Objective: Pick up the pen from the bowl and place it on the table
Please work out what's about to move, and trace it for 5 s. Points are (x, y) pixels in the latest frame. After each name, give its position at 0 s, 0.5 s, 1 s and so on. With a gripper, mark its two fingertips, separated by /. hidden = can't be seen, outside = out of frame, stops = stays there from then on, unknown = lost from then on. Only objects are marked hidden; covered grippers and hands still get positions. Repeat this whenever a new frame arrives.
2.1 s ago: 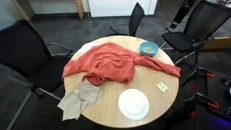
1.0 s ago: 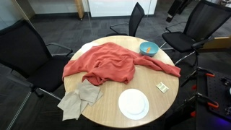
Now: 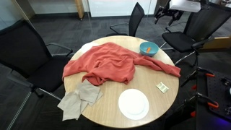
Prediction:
gripper: (168, 24)/(155, 23) (168, 28)/(156, 26) (168, 29)/(156, 27) (164, 36)/(152, 32) (157, 41)/(147, 38) (156, 46)/(146, 43) (154, 49)/(145, 46) (155, 51)/(146, 48) (154, 52)/(145, 49) (152, 52)/(146, 51) (150, 52)/(148, 52)

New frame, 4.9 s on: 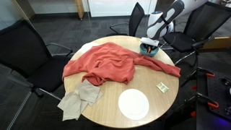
orange pen: (149, 50) (148, 48) (147, 41) (148, 43) (150, 52) (151, 65) (149, 74) (148, 79) (146, 80) (143, 81) (142, 83)
gripper: (150, 53)/(148, 52) (149, 51)/(147, 50) (148, 43)/(146, 42) (149, 43)/(146, 42) (151, 53)/(148, 53) (151, 64)/(149, 64) (149, 73)/(146, 74) (148, 78)/(146, 79) (146, 79)/(144, 80) (143, 79)/(141, 80) (144, 79)/(138, 82)

